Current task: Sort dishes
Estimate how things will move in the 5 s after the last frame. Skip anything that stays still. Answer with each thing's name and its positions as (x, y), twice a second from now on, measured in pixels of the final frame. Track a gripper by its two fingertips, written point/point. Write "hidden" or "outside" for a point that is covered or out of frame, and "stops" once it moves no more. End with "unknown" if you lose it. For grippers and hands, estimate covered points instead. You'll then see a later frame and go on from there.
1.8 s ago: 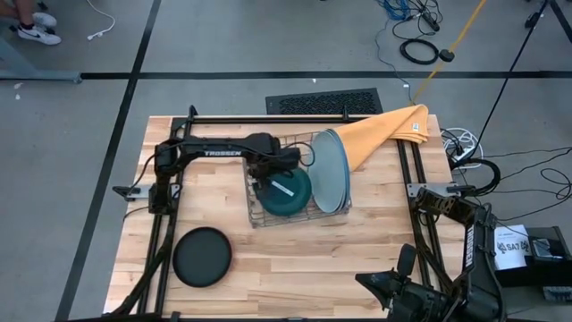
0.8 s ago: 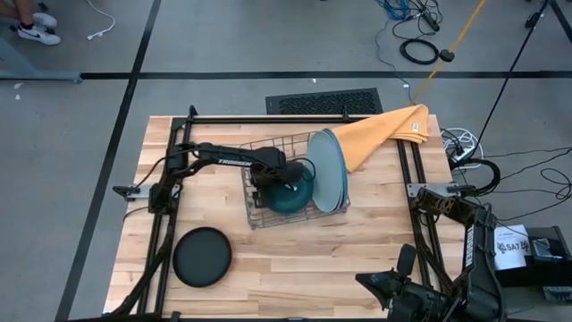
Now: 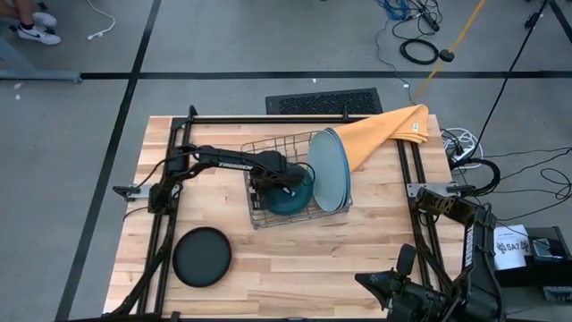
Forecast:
teal bowl: (288, 189) (291, 187) (297, 189) (294, 192) (301, 191) (301, 191) (300, 191) (309, 189) (316, 186) (321, 183) (319, 182)
wire dish rack: (296, 180) (297, 180) (299, 179) (297, 179) (303, 179) (302, 179) (302, 180) (305, 180) (308, 180) stops
pale blue plate: (327, 171) (329, 171) (331, 170) (329, 170) (335, 169) (335, 171) (334, 172) (338, 171) (342, 170) stops
dark blue plate: (333, 169) (334, 169) (336, 168) (334, 169) (340, 167) (340, 169) (339, 170) (343, 169) (349, 167) (358, 166) (350, 168)
robot's left gripper: (254, 180)/(255, 193) (259, 181)/(260, 194) (259, 178)/(260, 191) (260, 184)/(260, 197) (270, 183)/(271, 196) (270, 179)/(271, 192) (270, 185)/(271, 198) (280, 183)/(282, 197) (287, 181)/(289, 194) stops

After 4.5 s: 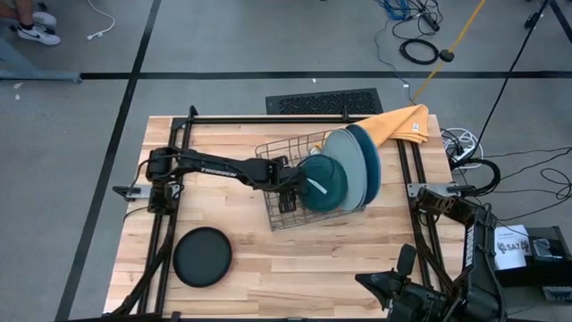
teal bowl: (321, 183) (319, 182) (323, 181) (324, 181) (329, 179) (329, 176) (327, 172) stops
robot's left gripper: (291, 178)/(294, 192) (291, 179)/(293, 193) (295, 181)/(297, 195) (302, 180)/(304, 193) (304, 177)/(307, 190) (305, 174)/(309, 187) (302, 169)/(306, 183) (283, 169)/(289, 187) (239, 184)/(249, 201) (231, 180)/(242, 198) (229, 178)/(240, 195)
robot's right gripper: (355, 276)/(355, 276) (355, 275)/(355, 275) (348, 269)/(348, 269) (333, 257)/(333, 257) (333, 260)/(333, 259) (324, 260)/(328, 248) (321, 254)/(329, 241) (321, 240)/(330, 232) (318, 218)/(327, 209) (314, 175)/(320, 163) (322, 158)/(324, 144)

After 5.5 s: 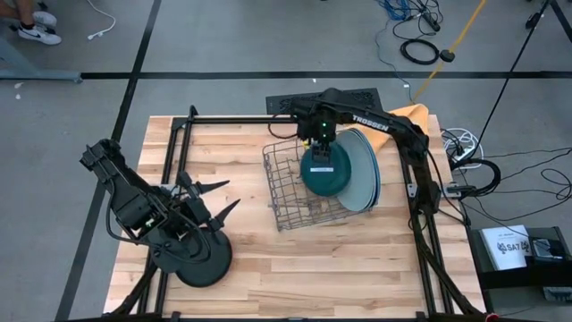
teal bowl: (325, 168) (325, 168) (326, 176) (327, 185) (327, 189) (326, 196) (325, 199) (325, 202) (325, 204) stops
wire dish rack: (317, 179) (317, 179) (318, 179) (319, 180) (321, 181) (323, 184) (324, 186) (324, 187) (324, 189) (324, 194) (324, 194)
pale blue plate: (352, 171) (352, 171) (353, 171) (354, 172) (356, 174) (357, 178) (358, 180) (359, 181) (359, 183) (360, 187) (359, 188)
dark blue plate: (357, 169) (357, 169) (358, 169) (359, 170) (361, 172) (363, 176) (363, 178) (364, 180) (364, 181) (365, 186) (365, 186)
robot's right gripper: (322, 153)/(324, 140) (323, 151)/(327, 139) (328, 161)/(332, 150) (327, 165)/(331, 153) (330, 171)/(333, 160) (332, 179)/(335, 169) (332, 180)/(333, 176) (326, 185)/(328, 174) (328, 188)/(331, 176) (328, 193)/(330, 182) (325, 187)/(327, 175)

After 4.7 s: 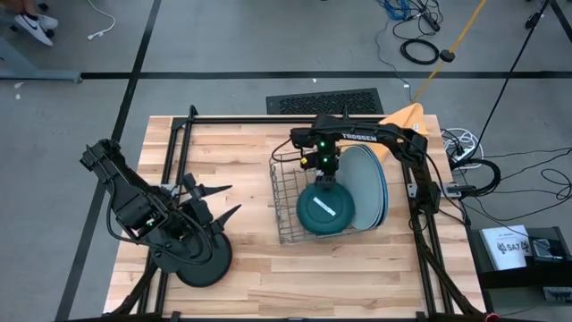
teal bowl: (325, 208) (326, 207) (332, 212) (338, 216) (342, 220) (342, 220) (342, 220) (340, 217) stops
wire dish rack: (324, 194) (324, 194) (329, 199) (334, 204) (338, 208) (338, 208) (338, 208) (337, 205) (336, 203) stops
pale blue plate: (359, 188) (359, 188) (363, 188) (368, 190) (372, 193) (371, 193) (371, 193) (370, 191) stops
dark blue plate: (365, 186) (365, 186) (369, 187) (373, 188) (377, 190) (376, 191) (376, 191) (375, 188) stops
robot's right gripper: (328, 192)/(331, 180) (328, 185)/(332, 175) (330, 186)/(334, 176) (330, 197)/(333, 185) (323, 197)/(324, 182) (329, 221)/(330, 203) (336, 241)/(340, 225) (335, 235)/(337, 227) (327, 229)/(327, 229) (327, 222)/(327, 222) (346, 220)/(349, 214)

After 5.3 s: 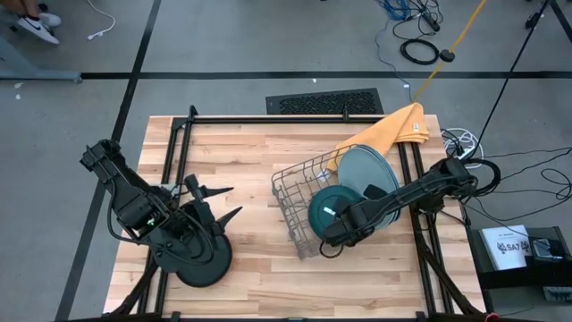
teal bowl: (337, 214) (332, 214) (326, 211) (326, 211) (326, 211) (326, 211) (324, 209) (319, 206) (323, 213) stops
wire dish rack: (333, 199) (329, 200) (323, 199) (323, 199) (323, 199) (323, 199) (322, 196) (322, 191) (325, 196) stops
pale blue plate: (366, 188) (362, 188) (356, 185) (356, 185) (356, 185) (356, 185) (355, 185) (354, 185) (356, 191) stops
dark blue plate: (372, 185) (367, 185) (361, 182) (361, 182) (361, 182) (361, 182) (360, 182) (359, 184) (362, 190) stops
robot's left gripper: (235, 188)/(243, 206) (236, 186)/(244, 204) (237, 187)/(245, 206) (269, 194)/(273, 211) (310, 182)/(311, 198) (316, 185)/(318, 191) (308, 190)/(310, 195) (308, 188)/(310, 192) (313, 191)/(315, 196) (300, 186)/(302, 190) (302, 192)/(303, 196)
robot's right gripper: (360, 215)/(364, 208) (352, 212)/(354, 208) (335, 209)/(338, 204) (341, 222)/(343, 215) (351, 219)/(349, 207) (356, 216)/(351, 205) (350, 216)/(347, 204) (331, 208)/(329, 197) (330, 202)/(332, 190) (342, 210)/(345, 198) (344, 211)/(344, 199)

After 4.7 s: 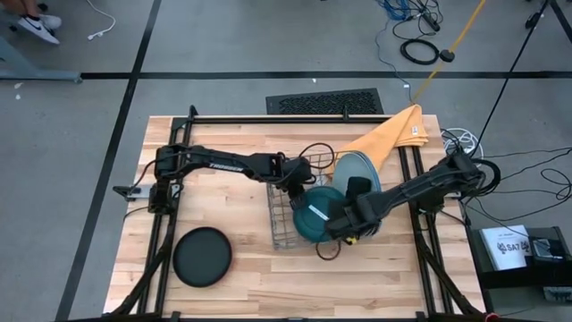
wire dish rack: (324, 199) (323, 199) (324, 200) (324, 200) (324, 198) (316, 215) (324, 210) (326, 207) stops
pale blue plate: (354, 193) (353, 196) (357, 198) (357, 197) (356, 187) (358, 201) (362, 204) (363, 204) (357, 197) (360, 204) (359, 204)
dark blue plate: (360, 191) (360, 194) (363, 196) (363, 195) (361, 186) (364, 197) (367, 203) stops
orange cloth: (382, 142) (382, 142) (382, 142) (382, 142) (382, 142) (390, 159) stops
robot's left gripper: (300, 188)/(302, 192) (303, 191)/(304, 195) (312, 190)/(313, 195) (306, 182)/(307, 187) (307, 180)/(308, 185) (313, 192)/(314, 197) (315, 192)/(316, 197) (314, 191)/(316, 196) (314, 195)/(315, 200) (319, 194)/(320, 200) (322, 195)/(323, 200)
robot's right gripper: (347, 209)/(349, 198) (341, 207)/(342, 196) (334, 201)/(337, 189) (324, 210)/(326, 197) (326, 215)/(328, 202) (328, 215)/(329, 202) (340, 237)/(337, 225) (339, 234)/(334, 221) (329, 219)/(328, 210) (327, 214)/(327, 206) (330, 211)/(332, 203)

